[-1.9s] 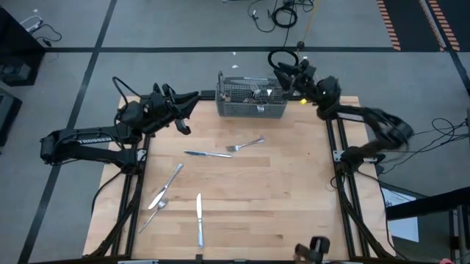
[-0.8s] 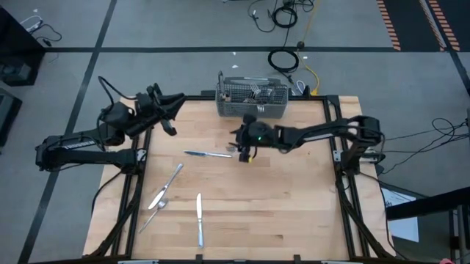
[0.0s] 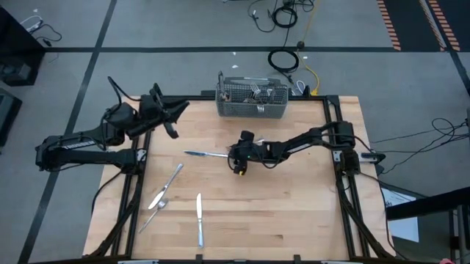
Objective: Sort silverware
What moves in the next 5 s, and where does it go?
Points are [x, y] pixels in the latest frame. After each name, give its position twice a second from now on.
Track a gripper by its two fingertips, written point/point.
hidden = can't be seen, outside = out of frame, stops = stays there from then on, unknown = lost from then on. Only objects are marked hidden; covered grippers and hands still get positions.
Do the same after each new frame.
silver table knife: [208, 154] [208, 154] [208, 154] [210, 154] [213, 151] [216, 147] stops
robot's right gripper: [228, 154]/[230, 146] [230, 147]/[233, 142] [224, 150]/[227, 144] [224, 152]/[226, 146] [231, 142]/[232, 142] [230, 134]/[230, 134] [226, 143]/[228, 138] [225, 140]/[230, 133] [227, 133]/[227, 133] [215, 119]/[215, 119] [241, 67]/[241, 67]

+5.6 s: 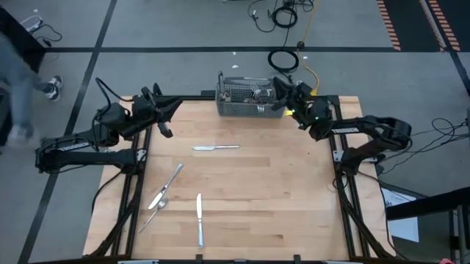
silver fork: [269, 87] [266, 90] [262, 94] stops
robot's left gripper: [180, 96]/[182, 100] [180, 96]/[182, 100] [180, 96]/[182, 100] [190, 116]/[192, 119] [202, 133]/[204, 136] [200, 133]/[202, 135] [197, 139]/[199, 142] [197, 141]/[199, 143] [197, 141]/[199, 143] [197, 141]/[199, 143] [194, 149]/[195, 152]
robot's right gripper: [276, 76]/[276, 76] [269, 80]/[269, 80] [269, 80]/[271, 79] [270, 83]/[275, 78] [250, 131]/[252, 125] [237, 140]/[237, 140] [231, 142]/[231, 141] [230, 144]/[230, 144] [231, 144]/[231, 144] [236, 147]/[236, 147] [240, 152]/[240, 152]

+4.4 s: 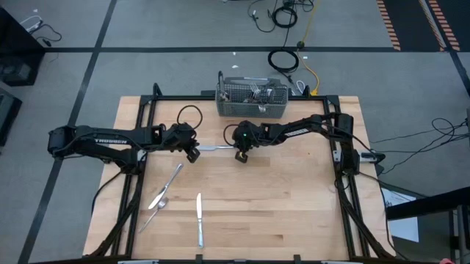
silver table knife: [216, 147] [218, 150] [224, 154] [229, 156] [233, 158] stops
robot's left gripper: [197, 141]/[199, 143] [194, 146]/[196, 148] [198, 149]/[200, 151] [206, 150]/[207, 153] [212, 155]/[213, 158] stops
robot's right gripper: [235, 146]/[235, 146] [239, 152]/[239, 152] [247, 155]/[247, 155] [256, 156]/[256, 156] [254, 148]/[254, 148] [254, 157]/[254, 157] [253, 162]/[253, 162] [251, 155]/[251, 155] [255, 157]/[255, 157] [253, 158]/[253, 158] [255, 151]/[255, 151]

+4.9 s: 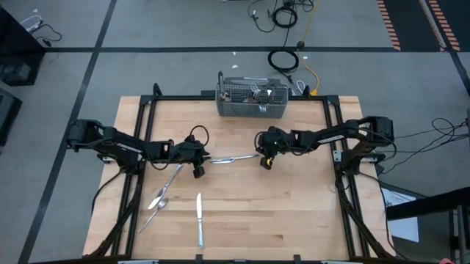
robot's left gripper: [211, 154]/[211, 157] [211, 154]/[212, 157] [211, 154]/[212, 157] [211, 166]/[211, 169] [208, 156]/[208, 160] [212, 154]/[212, 158] [212, 158]/[212, 161] [210, 148]/[210, 151] [213, 144]/[213, 145] [215, 144]/[216, 146] [223, 143]/[223, 145]
robot's right gripper: [254, 149]/[254, 149] [258, 153]/[258, 153] [255, 154]/[255, 154] [255, 154]/[255, 154] [256, 155]/[256, 155] [256, 155]/[256, 155] [256, 156]/[256, 156] [255, 157]/[255, 157] [257, 159]/[257, 159] stops

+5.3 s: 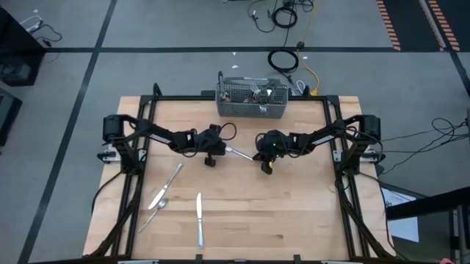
silver table knife: [234, 151] [233, 156] [231, 160] [231, 160] [231, 157] [229, 155] [219, 157] [219, 157] [220, 156] [224, 154] [230, 151]
robot's left gripper: [223, 148]/[222, 150] [219, 151]/[218, 153] [218, 156]/[217, 159] [215, 162]/[215, 165] [212, 151]/[212, 153] [213, 149]/[214, 151] [213, 150]/[214, 153] [215, 151]/[216, 153] [216, 151]/[217, 153] [221, 137]/[222, 140] [191, 102]/[193, 104]
robot's right gripper: [256, 161]/[256, 161] [256, 160]/[256, 160] [255, 160]/[255, 160] [255, 160]/[255, 160] [255, 160]/[255, 160] [242, 155]/[242, 155] [233, 160]/[233, 160] [230, 162]/[231, 155] [237, 163]/[238, 158] [237, 160]/[237, 159] [232, 147]/[232, 147]

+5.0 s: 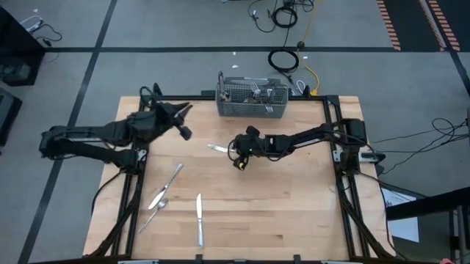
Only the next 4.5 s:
silver table knife: [230, 151] [230, 150] [230, 150] [230, 151] [231, 144] [234, 142] [234, 142] stops
robot's left gripper: [191, 102]/[193, 104] [195, 119]/[197, 121] [201, 124]/[202, 126] [207, 129]/[209, 131] [211, 128]/[213, 130] [211, 131]/[212, 133] [223, 144]/[223, 146] [224, 130]/[225, 132] [225, 138]/[225, 140] [222, 141]/[221, 143]
robot's right gripper: [232, 147]/[232, 147] [234, 154]/[235, 151] [244, 157]/[247, 148] [251, 156]/[254, 149] [252, 152]/[252, 152] [253, 148]/[253, 147] [253, 150]/[253, 149] stops

